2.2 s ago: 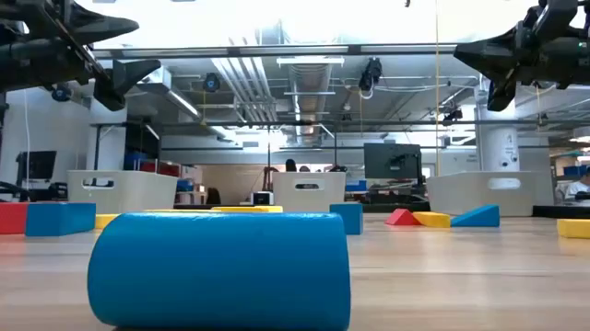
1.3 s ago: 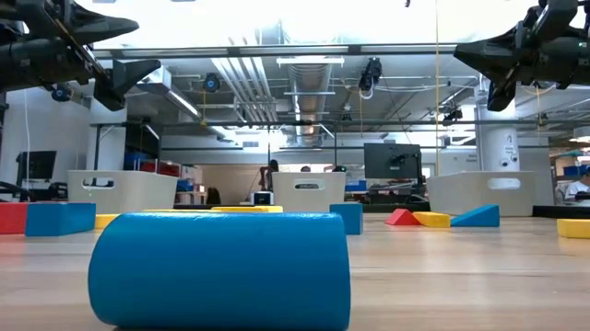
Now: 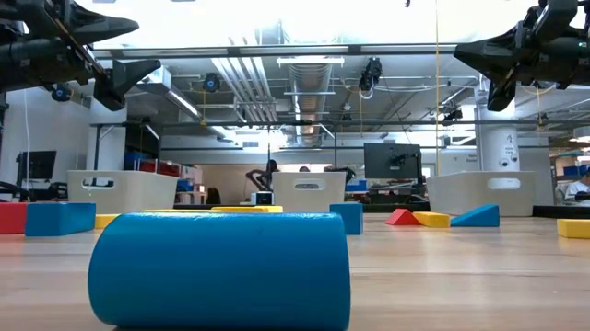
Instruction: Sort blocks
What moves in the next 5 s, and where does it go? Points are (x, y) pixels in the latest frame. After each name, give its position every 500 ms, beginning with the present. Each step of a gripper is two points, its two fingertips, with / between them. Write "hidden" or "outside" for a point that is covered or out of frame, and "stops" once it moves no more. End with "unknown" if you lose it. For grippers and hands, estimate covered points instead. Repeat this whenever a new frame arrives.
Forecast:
left gripper: (160, 63)/(139, 25) (160, 63)/(139, 25) (148, 32)/(114, 3) (129, 7)/(87, 0) (143, 21)/(117, 0) (138, 74)/(152, 32) (60, 98)/(98, 66) (26, 144)/(64, 127) (9, 190)/(45, 185) (10, 204)/(47, 203) (11, 219)/(50, 220)
right gripper: (454, 55)/(457, 46) (460, 34)/(463, 26) (444, 25)/(446, 18) (430, 15)/(431, 9) (428, 9)/(429, 3) (417, 3)/(419, 1) (398, 31)/(401, 33) (391, 43)/(395, 46) (388, 47)/(392, 50) stops

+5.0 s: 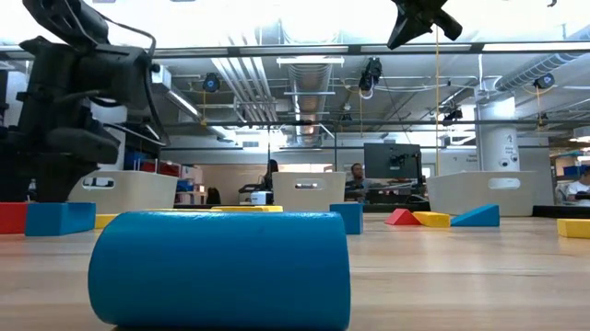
red rectangular block: hidden hidden hidden hidden (61, 160) (119, 100) (131, 128) hidden hidden hidden hidden
left gripper: (11, 219)/(50, 220) (18, 222)/(43, 223) (28, 222)/(43, 223) (38, 209)/(49, 212) (67, 167)/(77, 171) (120, 106)/(133, 110) (132, 135)/(143, 138) (132, 153)/(147, 155) (129, 169)/(151, 169) (134, 149)/(156, 146) (144, 106)/(162, 99)

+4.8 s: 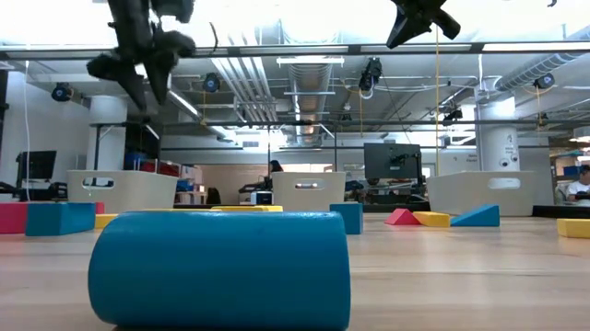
small yellow block: (266, 212) (266, 212) (266, 212) (266, 212) (266, 212) (266, 212) (266, 212) (266, 212) (264, 199) (271, 134) (342, 108)
left gripper: (144, 112)/(161, 106) (145, 97)/(162, 90) (145, 74)/(155, 63) (145, 52)/(148, 36) (135, 42)/(137, 26) (135, 42)/(136, 26) (136, 42)/(138, 28) (136, 43)/(138, 28) (137, 44)/(140, 28) (140, 41)/(142, 26) (148, 46)/(152, 31)
right gripper: (386, 46)/(391, 49) (375, 34)/(379, 37) (334, 49)/(339, 52) (293, 64)/(299, 68) (268, 97)/(286, 104) (251, 159)/(302, 170) (236, 209)/(293, 214) (240, 220)/(290, 222) (251, 206)/(280, 207) (254, 134)/(285, 132) (332, 109)/(350, 106)

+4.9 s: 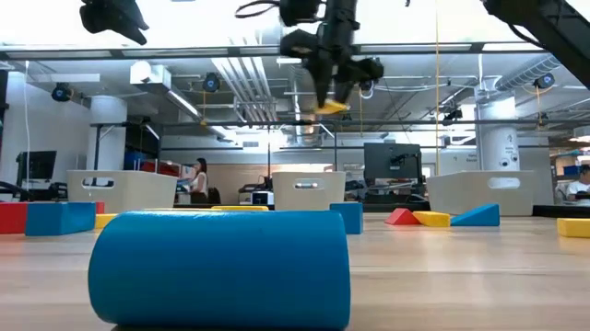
small yellow block: (331, 108) (384, 112) (440, 140) hidden hidden hidden hidden hidden hidden hidden hidden
left gripper: (146, 44)/(148, 28) (159, 55)/(167, 42) (159, 59)/(168, 47) (159, 63)/(169, 51) (162, 69)/(173, 59) (185, 86)/(195, 76) (221, 111)/(228, 101) (256, 135)/(261, 125) (269, 160)/(275, 152) (266, 185)/(278, 179) (264, 209)/(281, 207)
right gripper: (321, 108)/(339, 105) (375, 113)/(391, 111) (429, 144)/(445, 140) (456, 165)/(471, 160) (448, 154)/(458, 151) (438, 136)/(445, 134) (429, 117)/(435, 116) (419, 97)/(424, 98) (416, 89)/(420, 91) stops

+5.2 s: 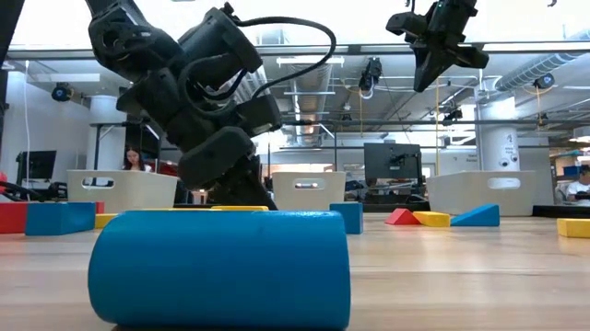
small red block: hidden hidden hidden (219, 138) (164, 141) (142, 163) (142, 167) hidden hidden hidden hidden
left gripper: (263, 219)/(282, 218) (262, 217)/(277, 217) (249, 197)/(261, 198) (219, 140)/(234, 139) (158, 143)/(175, 142) (134, 165)/(153, 165) (133, 168)/(153, 168) (135, 160)/(155, 161) (132, 146)/(150, 146) (133, 131)/(146, 126) (155, 122)/(163, 109)
right gripper: (415, 90)/(420, 92) (415, 91)/(420, 92) (415, 92)/(419, 94) (408, 93)/(413, 94) (399, 100)/(405, 102) (395, 115)/(400, 117) (395, 115)/(399, 116) (393, 112)/(397, 113) (390, 107)/(394, 109) (392, 100)/(397, 103) (416, 99)/(422, 101)

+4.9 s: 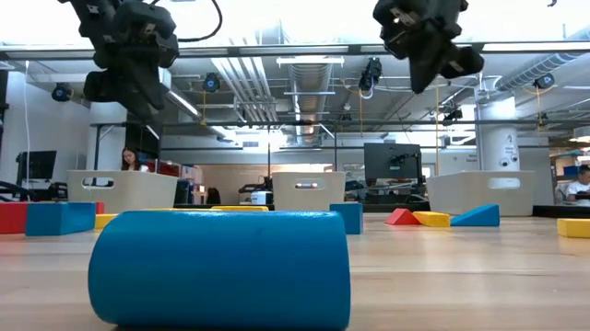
flat yellow block: (431, 219) (431, 219) (431, 219) (435, 219) (439, 219) (442, 219) (427, 183) (412, 148) (447, 149) hidden hidden
blue wedge block: (478, 217) (478, 217) (478, 217) (483, 217) (488, 216) (493, 216) stops
left gripper: (154, 122)/(162, 109) (159, 122)/(167, 109) (159, 118)/(169, 105) (162, 109)/(171, 96) (164, 101)/(174, 86) (167, 92)/(177, 77) stops
right gripper: (413, 91)/(419, 94) (427, 130)/(436, 132) (419, 185)/(444, 185) (417, 197)/(441, 196) (416, 209)/(437, 208) (415, 221)/(433, 220) (406, 185)/(423, 183) (396, 149)/(413, 145) (432, 151)/(447, 145) (442, 153)/(456, 149) (434, 143)/(446, 144)

